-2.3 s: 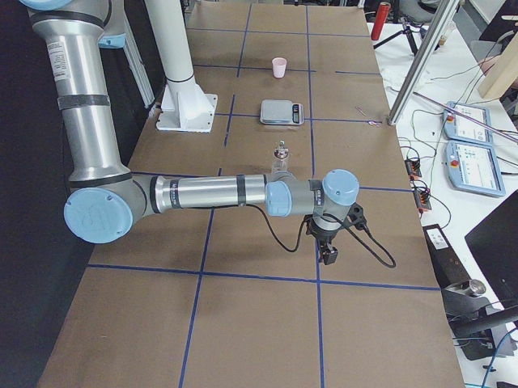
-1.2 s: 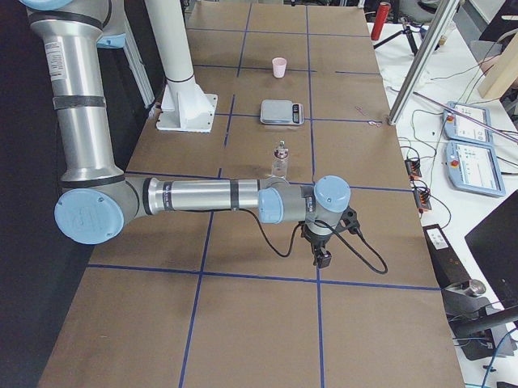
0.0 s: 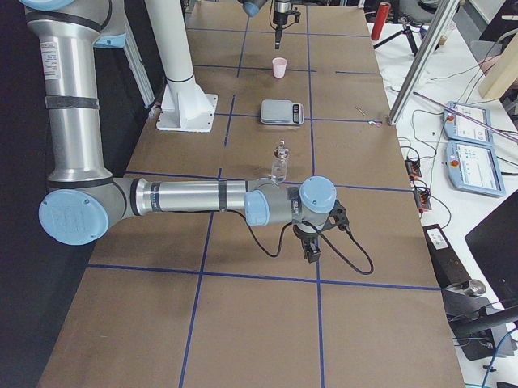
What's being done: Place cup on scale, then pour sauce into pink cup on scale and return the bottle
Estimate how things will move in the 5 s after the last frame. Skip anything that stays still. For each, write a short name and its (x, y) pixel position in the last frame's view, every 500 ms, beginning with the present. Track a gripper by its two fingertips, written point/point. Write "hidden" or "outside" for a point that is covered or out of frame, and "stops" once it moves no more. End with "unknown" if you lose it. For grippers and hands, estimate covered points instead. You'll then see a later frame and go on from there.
pink cup: (279, 67) (279, 67) (279, 67) (279, 67) (279, 76) (279, 88) (279, 98) stops
robot's left gripper: (281, 44)/(280, 50) (283, 52)/(282, 59) (281, 58)/(280, 64) (281, 63)/(281, 64) (287, 66)/(287, 67) (282, 82)/(282, 82) (280, 94)/(280, 94) (281, 95)/(281, 96) (281, 82)/(283, 85) (286, 63)/(288, 66) (292, 58)/(293, 61)
robot's right gripper: (296, 230)/(307, 256) (296, 229)/(307, 255) (296, 227)/(306, 252) (296, 224)/(306, 250) (299, 211)/(307, 236) (290, 203)/(298, 228) (286, 203)/(293, 228) (285, 201)/(292, 226) (280, 173)/(284, 198) (270, 140)/(272, 164) (261, 130)/(263, 152)

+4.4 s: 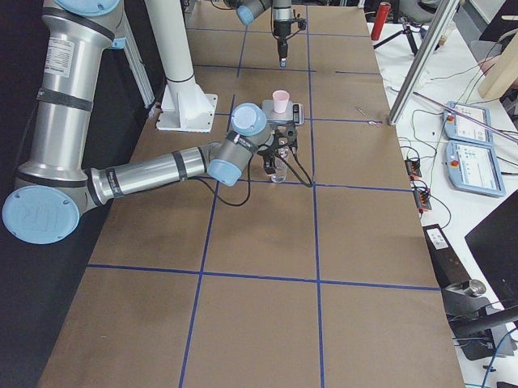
clear glass sauce bottle: (280, 163) (280, 163) (280, 163) (280, 163) (280, 163) (280, 163) (280, 163) (280, 163) (280, 163) (281, 162) (285, 151)
robot's left gripper: (285, 65)/(286, 68) (291, 59)/(293, 61) (294, 55)/(296, 58) (301, 47)/(303, 50) (305, 40)/(306, 44) (306, 38)/(306, 42) stops
robot's right gripper: (271, 145)/(274, 169) (262, 130)/(264, 152) (257, 138)/(259, 157) (258, 148)/(259, 166) (259, 151)/(259, 168) (263, 151)/(263, 168) (274, 156)/(273, 172) (278, 157)/(277, 173) (281, 160)/(280, 176) (284, 162)/(283, 178) (287, 159)/(287, 169)

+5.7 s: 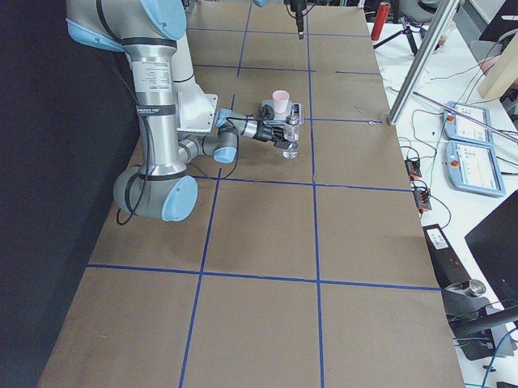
clear glass sauce bottle: (291, 137) (296, 118) (296, 109) (294, 104) (292, 103) (292, 103) (292, 104) (292, 103) (291, 102) (289, 111) (286, 121)
robot's right gripper: (294, 139)/(297, 147) (298, 126)/(301, 129) (301, 115)/(305, 114) (297, 113)/(300, 107) (296, 114)/(298, 105) (297, 113)/(298, 101) (297, 112)/(297, 98) (297, 110)/(297, 96) (296, 109)/(296, 95) (294, 116)/(295, 105) (293, 117)/(294, 112)

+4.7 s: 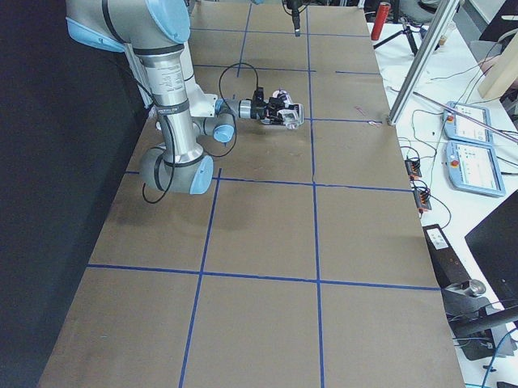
clear glass sauce bottle: (288, 114) (285, 125) (282, 137) (279, 148) (279, 157) (278, 160) stops
robot's right gripper: (294, 118)/(295, 109) (293, 115)/(294, 113) (289, 120)/(291, 126) (285, 148)/(285, 158) (284, 158)/(284, 169) (284, 160)/(283, 171) (283, 162)/(282, 173) (283, 163)/(282, 174) (282, 163)/(281, 174) (280, 159)/(279, 175) (275, 159)/(274, 175)

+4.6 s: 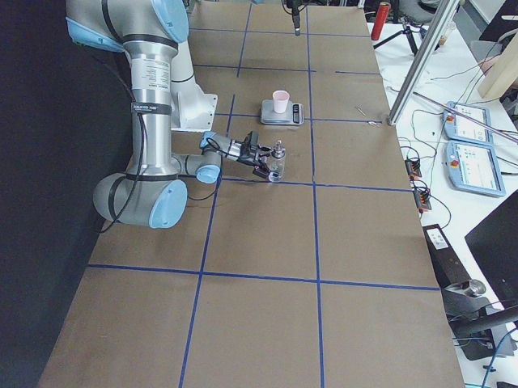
robot's left gripper: (301, 30)/(302, 36) (301, 30)/(301, 36) (301, 30)/(302, 36) (301, 30)/(301, 36) (300, 28)/(300, 36) (302, 20)/(300, 28) (307, 9)/(303, 16) (307, 8)/(302, 16) (304, 7)/(301, 14) outside/(303, 3) outside
robot's right gripper: (280, 159)/(279, 175) (274, 159)/(273, 175) (262, 162)/(262, 178) (256, 181)/(257, 200) (260, 190)/(262, 210) (281, 197)/(285, 216) (300, 219)/(305, 240) (295, 228)/(298, 254) (290, 236)/(298, 262) (284, 233)/(292, 260) (282, 234)/(290, 261)

